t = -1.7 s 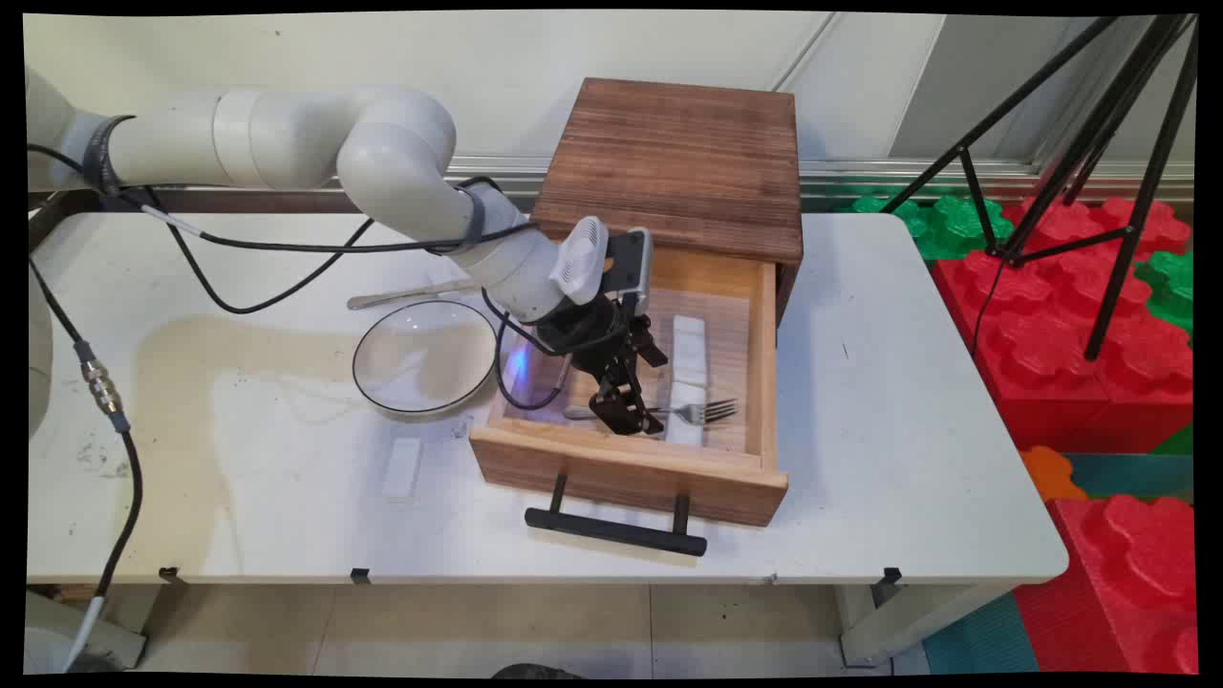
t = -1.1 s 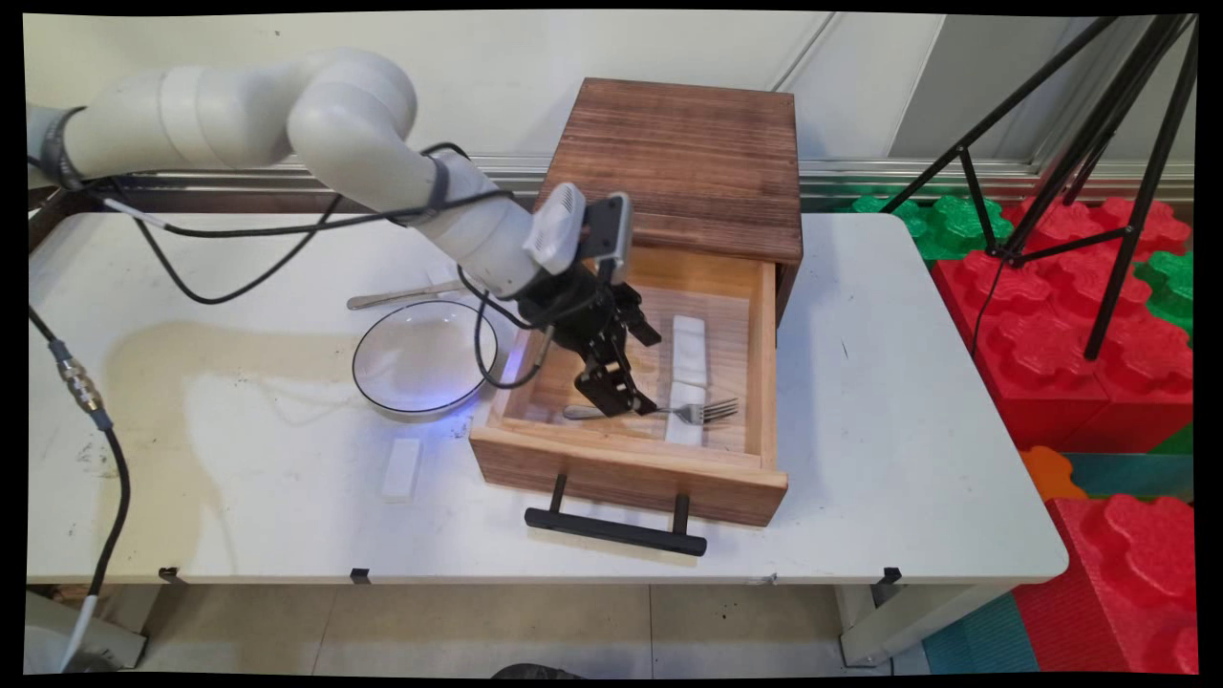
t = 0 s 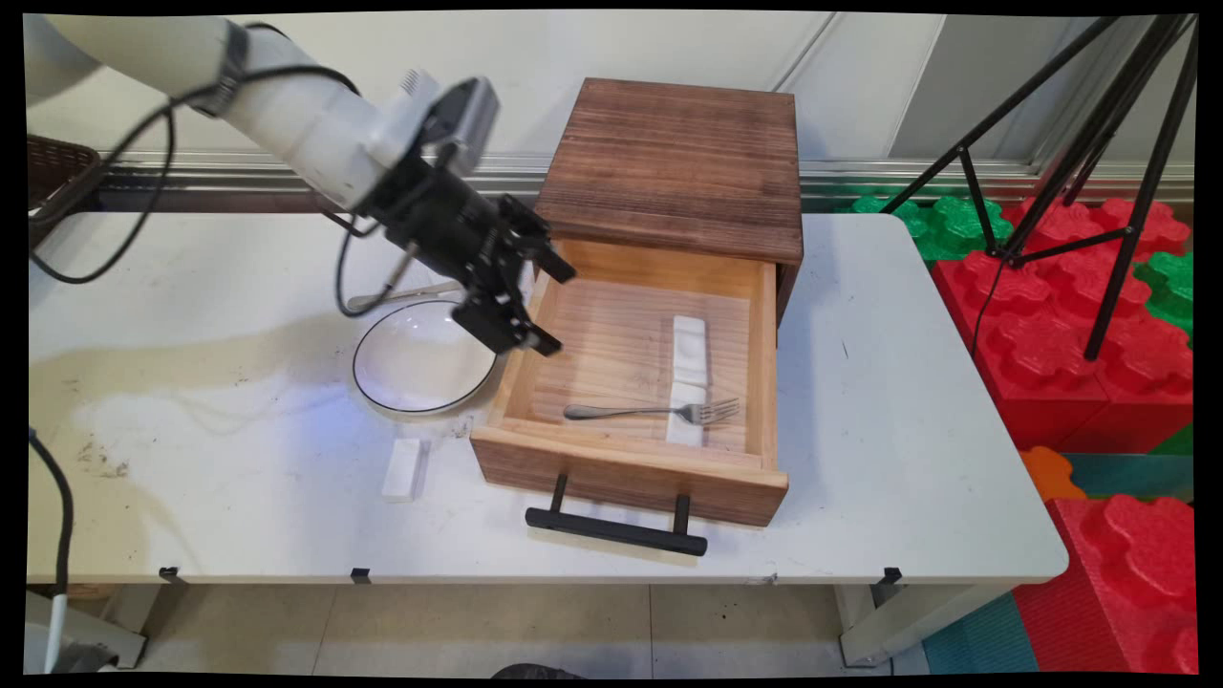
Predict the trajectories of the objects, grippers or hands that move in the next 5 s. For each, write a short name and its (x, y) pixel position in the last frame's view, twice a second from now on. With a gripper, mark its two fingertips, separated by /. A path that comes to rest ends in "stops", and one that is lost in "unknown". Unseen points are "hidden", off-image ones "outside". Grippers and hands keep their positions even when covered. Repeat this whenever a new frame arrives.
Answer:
black robot gripper: (556, 348)/(569, 275) (507, 317)/(518, 248) (457, 286)/(466, 221) (418, 273)/(424, 213) (397, 276)/(400, 219) (391, 279)/(390, 225) (390, 281)/(388, 231) (401, 286)/(399, 237) (408, 296)/(406, 249) (412, 296)/(410, 258) (413, 290)/(411, 264)

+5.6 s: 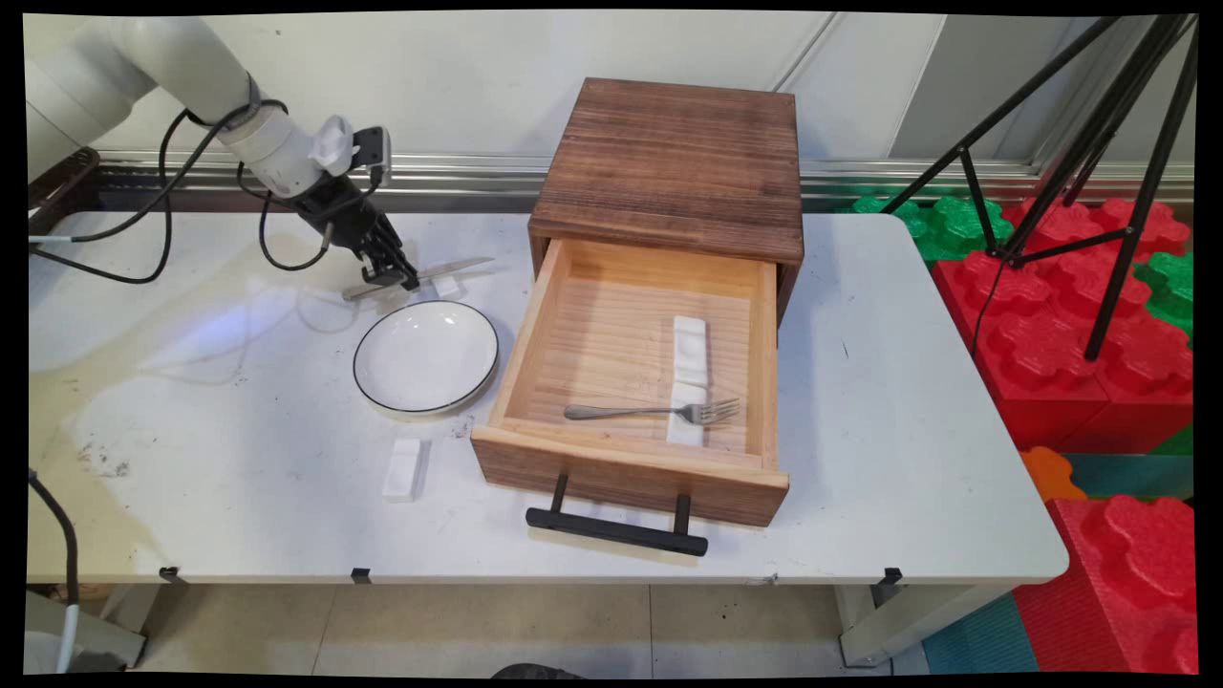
silver table knife: (417, 275) (420, 261) (414, 237) (420, 214) (459, 201) (498, 189) (556, 194) (624, 239) (658, 280) (669, 312) (667, 331)
black robot gripper: (415, 283)/(413, 271) (417, 269)/(417, 257) (414, 247)/(413, 234) (418, 226)/(419, 212) (452, 215)/(454, 201) (486, 205)/(489, 190) (541, 213)/(546, 197) (609, 256)/(613, 241) (645, 294)/(649, 279) (658, 325)/(660, 310) (655, 343)/(657, 329)

